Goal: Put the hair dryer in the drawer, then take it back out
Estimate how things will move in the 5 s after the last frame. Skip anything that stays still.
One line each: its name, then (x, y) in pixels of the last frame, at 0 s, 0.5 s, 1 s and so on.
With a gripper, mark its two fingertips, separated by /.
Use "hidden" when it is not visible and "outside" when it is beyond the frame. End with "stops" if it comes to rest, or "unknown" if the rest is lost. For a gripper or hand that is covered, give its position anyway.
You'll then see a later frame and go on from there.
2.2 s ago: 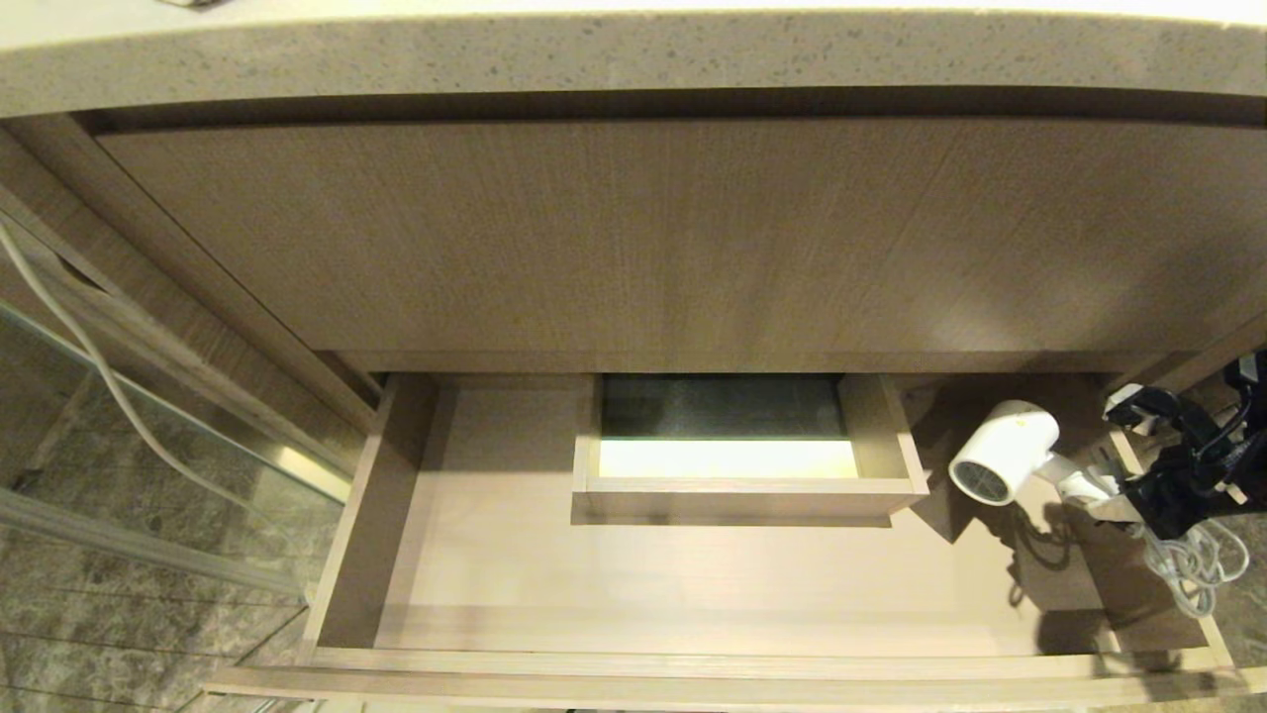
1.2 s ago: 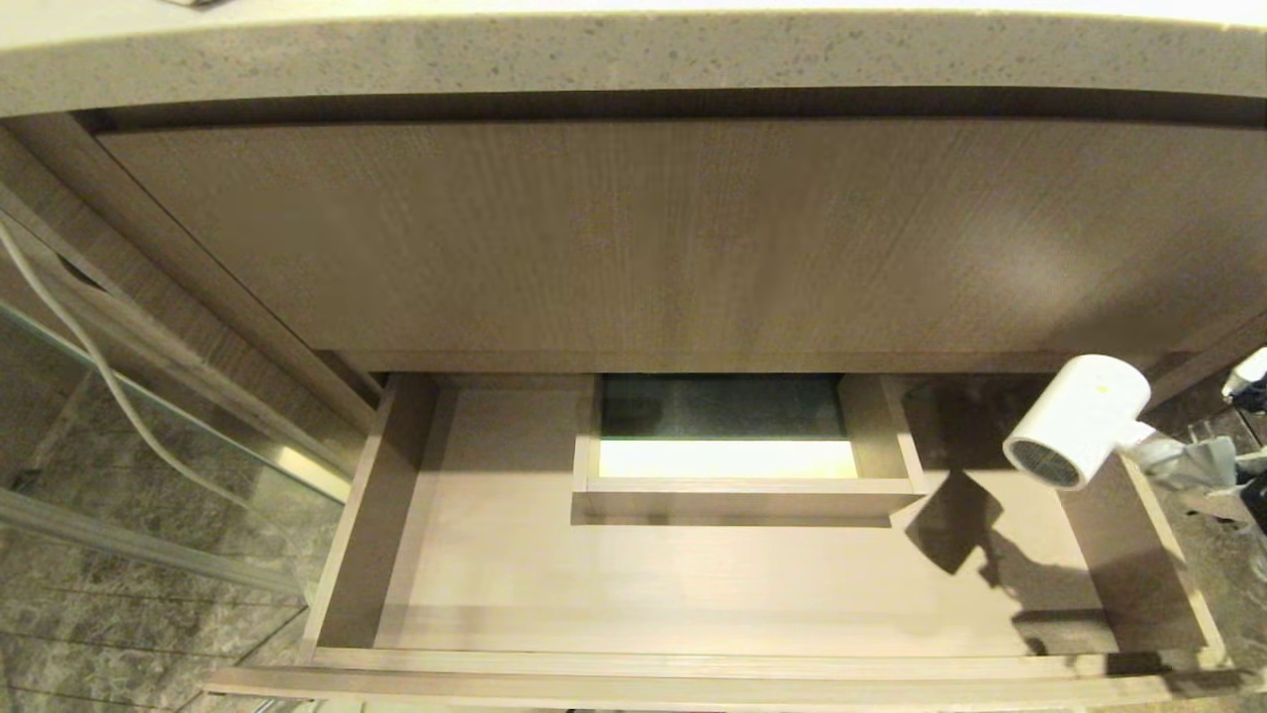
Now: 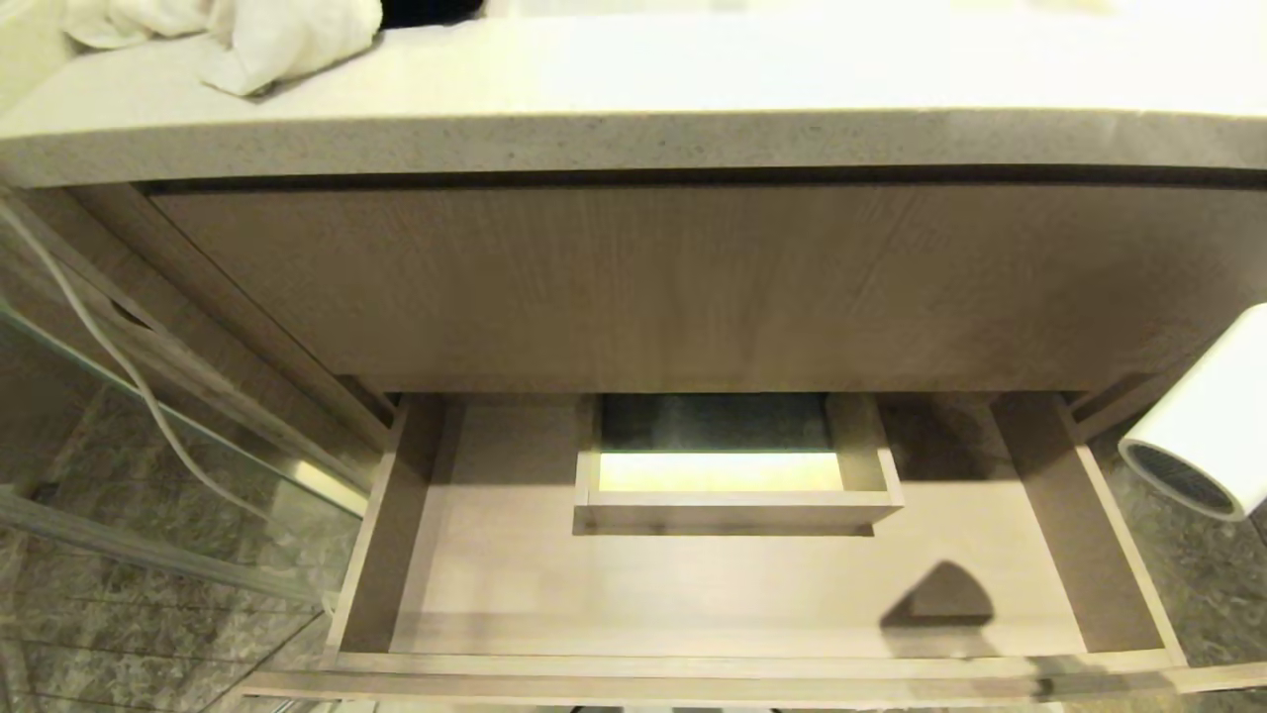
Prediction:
white hair dryer: (1231, 426) (1234, 435) (1236, 445) (1237, 450) (1237, 448) (1238, 448) (1238, 445) (1239, 420) (1241, 382) (1234, 358) (1218, 345)

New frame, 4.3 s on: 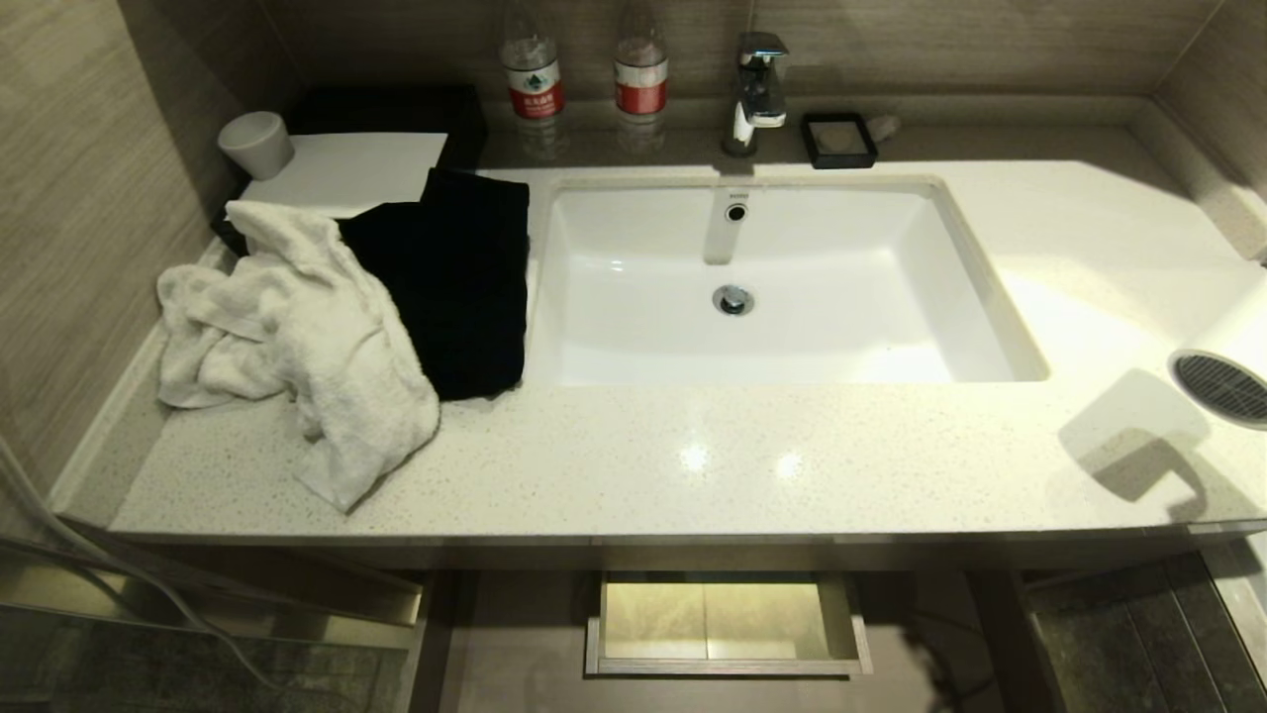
white hair dryer: (1239, 362) (1223, 350) (1207, 337) (1194, 327) (1194, 327) (1194, 327) (1194, 327) (1175, 307) (1145, 265) (1139, 222) (1143, 179)
robot's right gripper: outside outside (1261, 392)/outside (1245, 390)/outside outside outside outside outside outside outside outside

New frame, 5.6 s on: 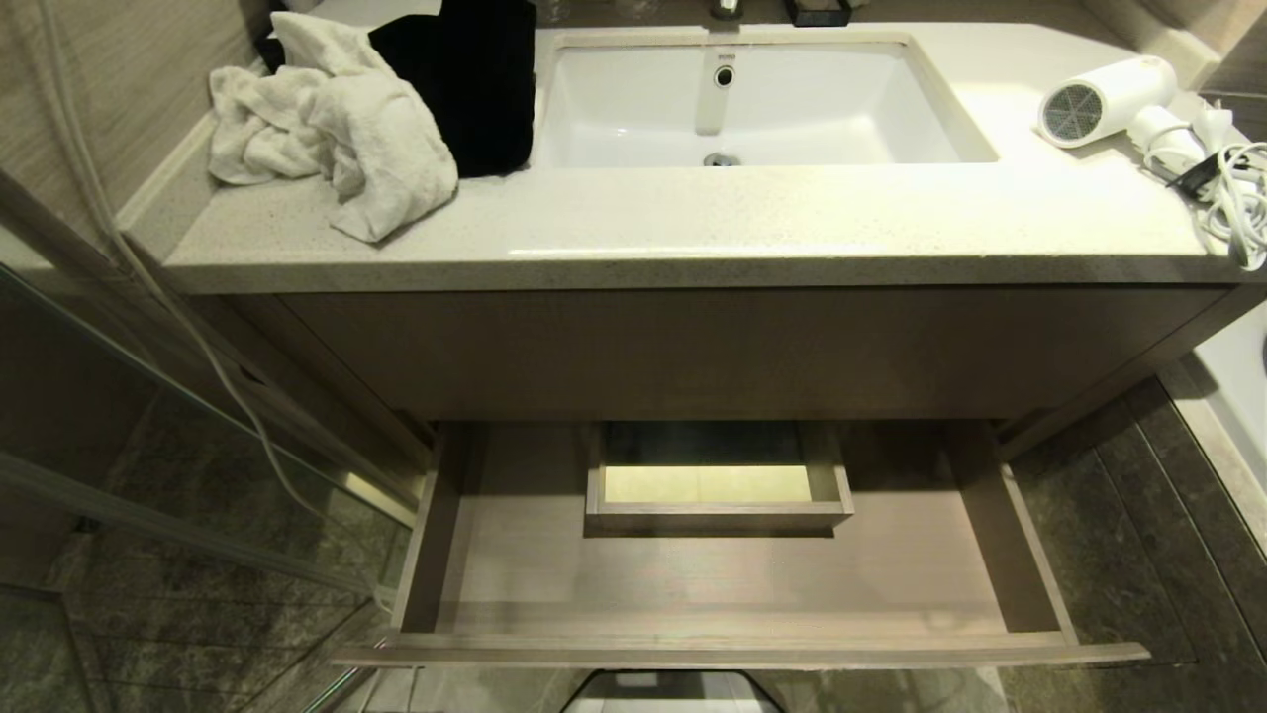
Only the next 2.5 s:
white hair dryer: (1148, 127) (1190, 51) hidden hidden hidden hidden

